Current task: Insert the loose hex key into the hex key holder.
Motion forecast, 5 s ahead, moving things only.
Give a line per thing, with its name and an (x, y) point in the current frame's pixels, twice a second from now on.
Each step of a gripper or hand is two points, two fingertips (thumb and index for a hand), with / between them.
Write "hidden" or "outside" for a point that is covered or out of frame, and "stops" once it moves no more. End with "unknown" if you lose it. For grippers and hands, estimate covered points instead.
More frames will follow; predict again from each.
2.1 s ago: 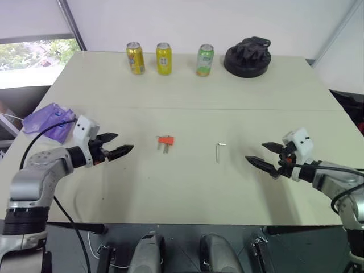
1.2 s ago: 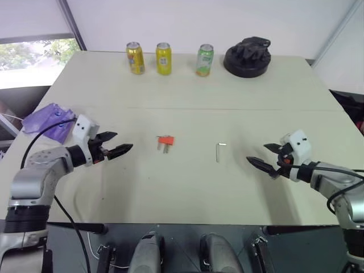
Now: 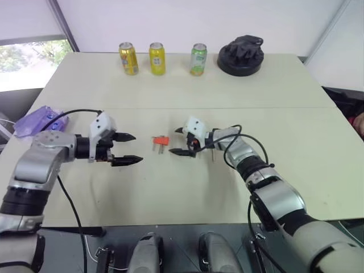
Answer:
orange hex key holder: (161, 142) (159, 142) (156, 142) (167, 114) (175, 93) (175, 87) (171, 93) (168, 98) (165, 103) (163, 107) (167, 116)
left gripper: (136, 138)/(143, 159) (133, 140)/(143, 160) (131, 140)/(144, 159) (145, 119)/(156, 135) (164, 99)/(172, 114) (168, 90)/(176, 104) (175, 87)/(182, 97) (179, 91)/(183, 96) (177, 97)/(181, 102) (176, 102)/(179, 107) (181, 110)/(184, 116)
right gripper: (175, 131)/(168, 150) (167, 134)/(163, 148) (163, 136)/(160, 144) (174, 107)/(173, 117) (181, 84)/(181, 97) (181, 78)/(182, 91) (177, 84)/(178, 97) (181, 91)/(180, 106) (200, 99)/(193, 118) (218, 108)/(206, 130) (215, 133)/(207, 144)
human hand: (354, 125)/(360, 135) (352, 124)/(359, 134) (350, 123)/(357, 133) (347, 121)/(354, 131) (345, 119)/(351, 129) (344, 118)/(350, 129) (345, 119)/(350, 129) (346, 119)/(351, 128) stops

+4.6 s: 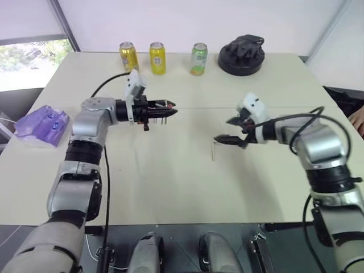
orange hex key holder: (161, 109) (169, 118) (174, 125) (167, 124) (167, 102) (177, 98) (187, 93) (187, 92) (186, 93) (185, 94) (184, 98)
silver hex key: (214, 150) (213, 150) (211, 151) (207, 139) (206, 61) (200, 65) (194, 68) (196, 68) (199, 68) (198, 71) (195, 76)
left gripper: (175, 105)/(178, 111) (182, 111)/(185, 117) (186, 117)/(189, 123) (178, 117)/(182, 122) (179, 96)/(183, 100) (190, 92)/(193, 96) (200, 87)/(204, 93) (200, 87)/(204, 92) (200, 87)/(203, 92) (198, 88)/(201, 93) (197, 92)/(200, 97)
right gripper: (226, 122)/(213, 138) (212, 136)/(205, 145) (200, 148)/(198, 151) (201, 133)/(199, 135) (207, 56)/(204, 57) (201, 57)/(198, 58) (195, 59)/(192, 60) (197, 60)/(194, 61) (200, 61)/(197, 63) (200, 65)/(197, 65) (196, 69)/(193, 70)
human hand: (350, 118)/(354, 126) (348, 120)/(352, 129) (344, 123)/(350, 132) (340, 127)/(345, 136) (350, 126)/(356, 134) stops

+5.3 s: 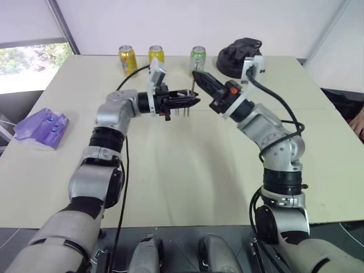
orange hex key holder: (185, 100) (185, 100) (183, 100) (185, 103) (185, 97) (186, 90) (188, 87) (189, 87) (190, 86) (191, 88) (191, 90)
silver hex key: (195, 78) (195, 80) (191, 80) (185, 83) (193, 61) (204, 35) (202, 36) (200, 47) (198, 56) (197, 59) (199, 61)
left gripper: (198, 94)/(201, 100) (198, 93)/(201, 99) (196, 93)/(198, 99) (197, 97)/(200, 102) (198, 90)/(201, 95) (199, 81)/(202, 86) (201, 78)/(205, 83) (202, 78)/(205, 83) (202, 77)/(206, 82) (204, 80)/(208, 85) (204, 82)/(207, 87)
right gripper: (195, 71)/(192, 72) (197, 72)/(193, 73) (193, 72)/(189, 73) (184, 76)/(180, 77) (193, 53)/(190, 54) (206, 25)/(202, 27) (204, 27)/(200, 28) (202, 38)/(198, 39) (200, 47)/(196, 48) (199, 52)/(196, 53) (201, 55)/(197, 56)

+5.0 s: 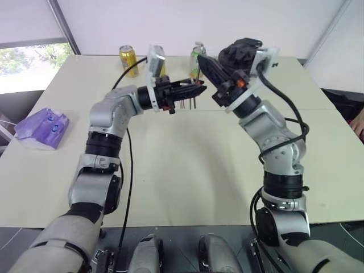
orange hex key holder: (191, 90) (190, 96) (187, 97) (189, 97) (188, 95) (186, 97) (184, 99) (183, 102) (182, 103) (182, 106) (163, 129)
silver hex key: (199, 61) (196, 71) (192, 74) (194, 73) (189, 70) (190, 73) (191, 75) (191, 79) (188, 84) (188, 103) (168, 131)
left gripper: (204, 82)/(207, 87) (203, 88)/(206, 93) (200, 90)/(203, 95) (201, 89)/(205, 95) (200, 87)/(203, 93) (199, 90)/(202, 96) (197, 92)/(200, 98) (196, 95)/(199, 102) (196, 97)/(198, 104) (196, 100)/(198, 106) (173, 124)/(176, 127)
right gripper: (201, 55)/(197, 56) (197, 66)/(193, 67) (193, 69)/(190, 70) (198, 70)/(192, 72) (203, 75)/(189, 79) (205, 67)/(189, 71) (206, 59)/(189, 63) (207, 56)/(190, 62) (206, 62)/(189, 68) (203, 62)/(186, 69) (223, 79)/(206, 88)
human hand: (349, 125)/(355, 134) (349, 125)/(355, 134) (349, 122)/(355, 131) (348, 116)/(349, 125) (347, 120)/(353, 130) stops

